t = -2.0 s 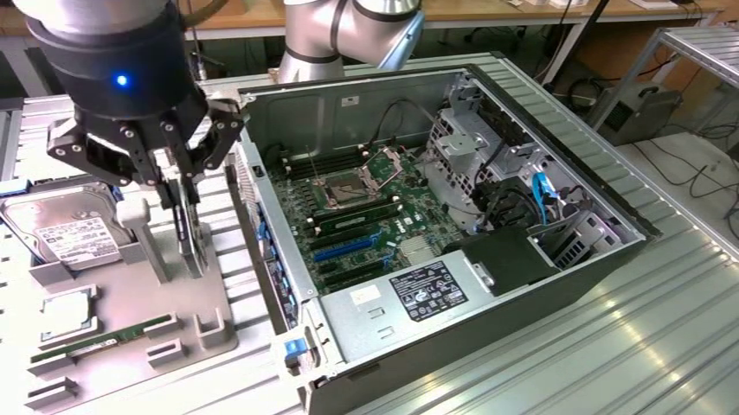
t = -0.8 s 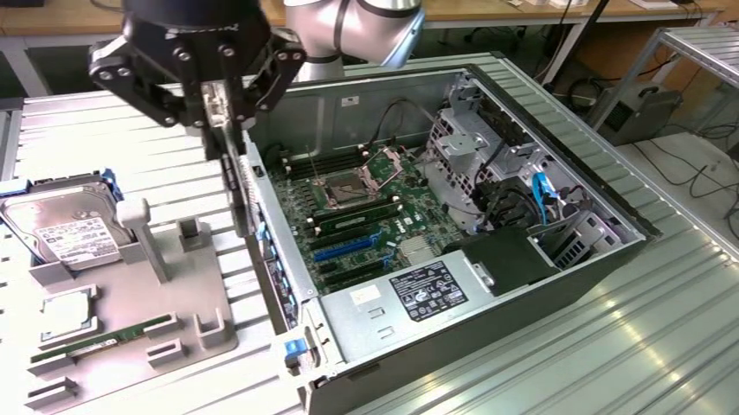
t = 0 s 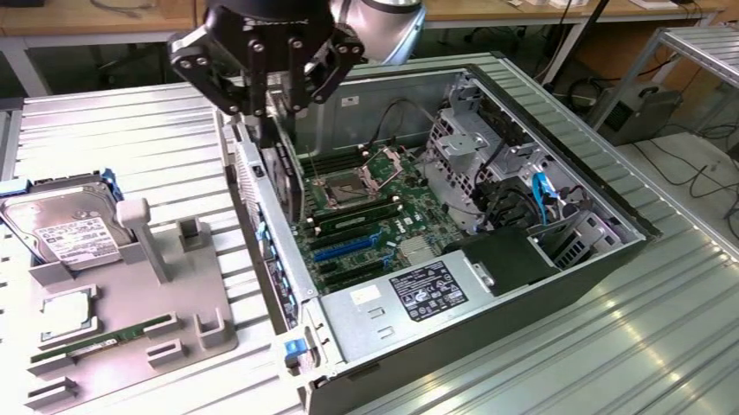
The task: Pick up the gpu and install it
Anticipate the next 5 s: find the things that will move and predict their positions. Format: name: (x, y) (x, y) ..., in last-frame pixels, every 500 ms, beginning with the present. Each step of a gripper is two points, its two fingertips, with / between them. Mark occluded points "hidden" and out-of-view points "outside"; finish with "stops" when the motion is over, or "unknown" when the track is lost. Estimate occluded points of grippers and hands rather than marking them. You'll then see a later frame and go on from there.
graphics card: (284, 159) (306, 157) (328, 156) (348, 156) (367, 156) (388, 156) (396, 156) stops
gripper: (282, 140)/(264, 143) (306, 136)/(289, 139) (329, 134)/(312, 137) (349, 136)/(333, 138) (370, 136)/(356, 138) (389, 137)/(376, 139) (404, 141)/(391, 143) stops

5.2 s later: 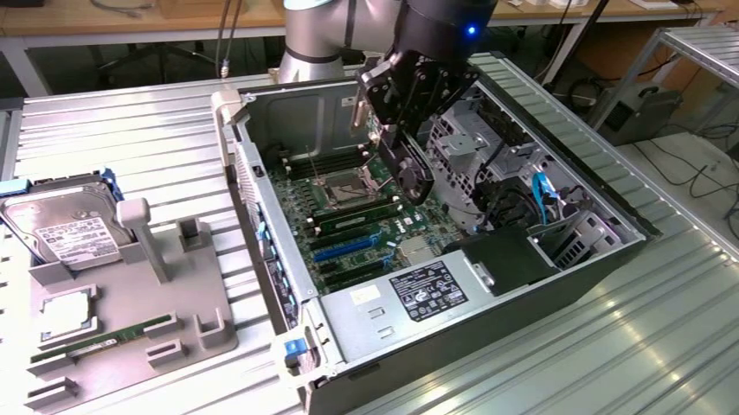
graphics card: (401, 157) (399, 156) (397, 156) (396, 155) (394, 155) (391, 155) (388, 156) (385, 157) (383, 159) (381, 161) (379, 164)
gripper: (405, 141)/(393, 144) (404, 142)/(392, 146) (403, 142)/(393, 147) (402, 143)/(393, 149) (401, 144)/(393, 150) (399, 146)/(392, 153) (397, 148)/(392, 156) (396, 150)/(392, 159) (394, 152)/(392, 161) stops

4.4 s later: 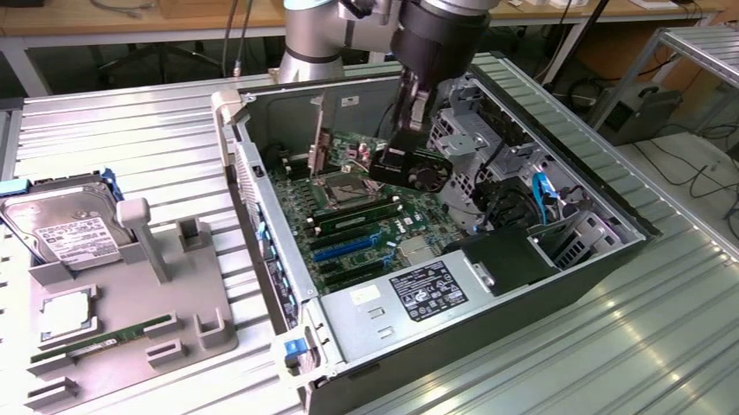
graphics card: (381, 160) (380, 163) (378, 166) (377, 169) (376, 173) (375, 176) (372, 179) (364, 185) (356, 192) (353, 197) (351, 203)
gripper: (393, 153)/(392, 163) (392, 156)/(392, 166) (391, 159)/(393, 169) (390, 161)/(394, 171) (389, 163)/(394, 173) (388, 165)/(394, 175) (385, 167)/(392, 177) (376, 172)/(382, 182) (367, 179)/(373, 189) (365, 184)/(371, 195) (364, 191)/(370, 201)

